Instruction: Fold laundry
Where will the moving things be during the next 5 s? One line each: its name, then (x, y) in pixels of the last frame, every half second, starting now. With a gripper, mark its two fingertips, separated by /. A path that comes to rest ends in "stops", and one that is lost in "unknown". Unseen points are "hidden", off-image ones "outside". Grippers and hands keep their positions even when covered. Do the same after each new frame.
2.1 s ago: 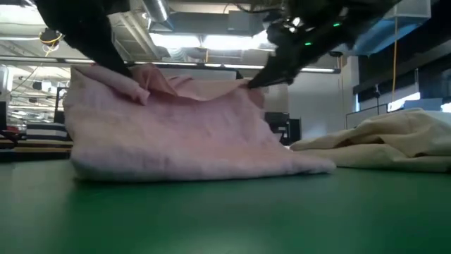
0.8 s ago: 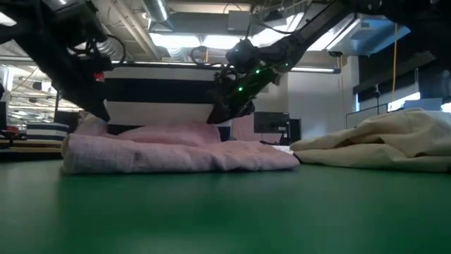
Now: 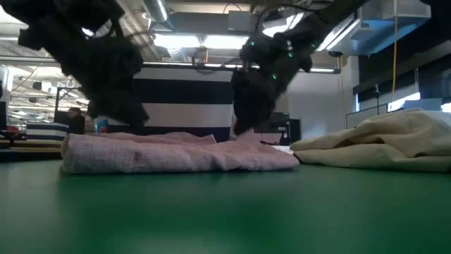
pink cloth: (176, 154) (180, 161) (183, 164) (186, 167) (187, 168) (188, 168) (192, 169) (199, 171) (199, 171) (187, 160) (175, 148)
left gripper: (147, 121)/(139, 133) (138, 159)/(131, 155) (136, 120)/(129, 116) (135, 81)/(128, 78) (94, 116)/(99, 109) (68, 155)/(77, 150) (85, 151)/(97, 145) (102, 139)/(107, 133) (109, 131)/(112, 128) (113, 120)/(117, 117) (118, 109)/(121, 106)
right gripper: (235, 135)/(238, 128) (299, 163)/(292, 158) (288, 142)/(285, 137) (278, 121)/(279, 116) (264, 129)/(264, 123) (262, 136)/(256, 130) (262, 148)/(252, 138) (266, 152)/(258, 144) (265, 151)/(261, 147) (263, 135)/(261, 132) (261, 120)/(261, 116)

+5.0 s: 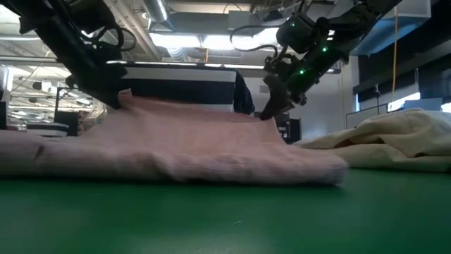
pink cloth: (175, 148) (173, 153) (171, 157) (171, 159) (171, 160) (175, 160) (175, 160) (175, 160) (180, 162) (169, 162) (215, 150)
left gripper: (118, 109)/(121, 106) (129, 106)/(122, 106) (139, 104)/(123, 106) (93, 128)/(87, 127) (34, 158)/(42, 154) (55, 112)/(75, 111) (44, 133)/(75, 144) (31, 172)/(62, 158) (52, 176)/(66, 154) (11, 170)/(25, 155) outside
right gripper: (261, 120)/(261, 116) (262, 119)/(260, 115) (262, 119)/(259, 113) (266, 138)/(260, 132) (271, 162)/(261, 157) (245, 121)/(240, 115) (255, 135)/(254, 128) (303, 166)/(289, 159) (311, 186)/(297, 167) (319, 185)/(316, 168) outside

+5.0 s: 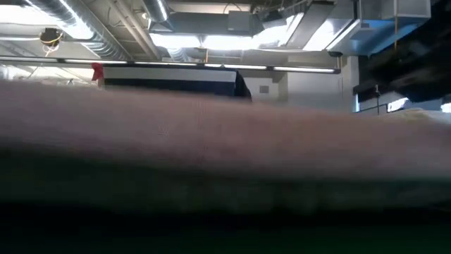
pink cloth: (215, 150) (206, 104) (176, 101) (172, 124) (177, 136) (177, 141) (172, 146) (170, 150) (167, 151) (163, 151) (157, 152)
left gripper: outside outside (73, 24)/(78, 20) (108, 79)/(111, 75) (125, 110)/(127, 106) (128, 118)/(131, 114) (135, 107)/(126, 105) (129, 129)/(117, 127) (115, 149)/(106, 145) (122, 140)/(116, 136) (106, 150)/(99, 147)
right gripper: outside (433, 32)/(423, 18) (312, 54)/(308, 47) (260, 90)/(260, 85) (249, 110)/(249, 106) (238, 122)/(239, 118) (237, 119)/(236, 113) (238, 136)/(233, 130) (257, 151)/(251, 146) (260, 140)/(256, 134) (273, 158)/(270, 152)

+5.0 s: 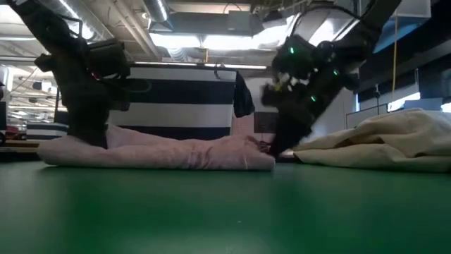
left gripper: (106, 150)/(99, 147) (121, 109)/(118, 104) (121, 130)/(110, 128) (120, 128)/(114, 126) (119, 126)/(119, 123) (118, 125)/(120, 122) (100, 119)/(104, 117) (105, 109)/(103, 107) (130, 100)/(118, 97) (137, 107)/(131, 103) (144, 113)/(144, 108)
right gripper: (273, 158)/(270, 152) (278, 125)/(280, 119) (271, 128)/(273, 123) (271, 135)/(272, 131) (271, 143)/(272, 139) (278, 158)/(277, 148) (284, 168)/(280, 157) (271, 147)/(268, 140) (249, 112)/(249, 107) (237, 115)/(236, 110) (225, 117)/(222, 112)

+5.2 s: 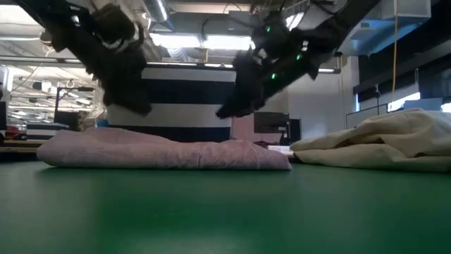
pink cloth: (159, 151) (155, 153) (153, 152) (154, 153) (166, 153) (173, 153) (203, 155) (215, 155) (271, 156) (378, 158) (425, 161)
left gripper: (147, 116)/(149, 110) (112, 138)/(109, 135) (130, 118)/(132, 113) (99, 143)/(89, 139) (118, 124)/(88, 125) (129, 100)/(85, 108) (109, 112)/(74, 117) (117, 131)/(83, 135) (120, 145)/(84, 148) (121, 140)/(75, 146) (142, 91)/(94, 112)
right gripper: (220, 118)/(216, 113) (235, 142)/(231, 136) (215, 117)/(213, 112) (234, 152)/(228, 147) (262, 125)/(257, 119) (226, 126)/(215, 118) (279, 150)/(270, 145) (255, 144)/(246, 138) (287, 141)/(274, 133) (356, 141)/(338, 131) outside

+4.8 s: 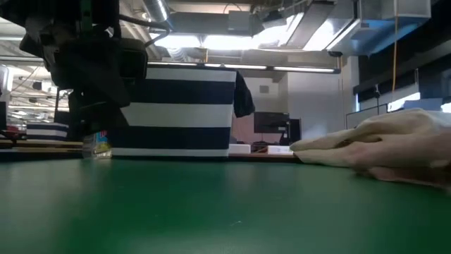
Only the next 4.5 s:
white cloth: hidden hidden hidden hidden hidden hidden (166, 69) (176, 44) (176, 40) (176, 37)
left gripper: (125, 127)/(73, 140) (168, 38)/(125, 71) (184, 17)/(143, 46) (172, 51)/(150, 60) (167, 70)/(153, 72) (162, 75)/(157, 76) (173, 47)/(169, 47) outside outside outside
right gripper: outside (342, 20)/(345, 14) (283, 34)/(282, 29) (270, 60)/(270, 55) (268, 75)/(269, 70) (269, 75)/(270, 71) (262, 61)/(259, 57) (245, 55)/(238, 49) (216, 57)/(208, 49) (202, 48)/(193, 40)

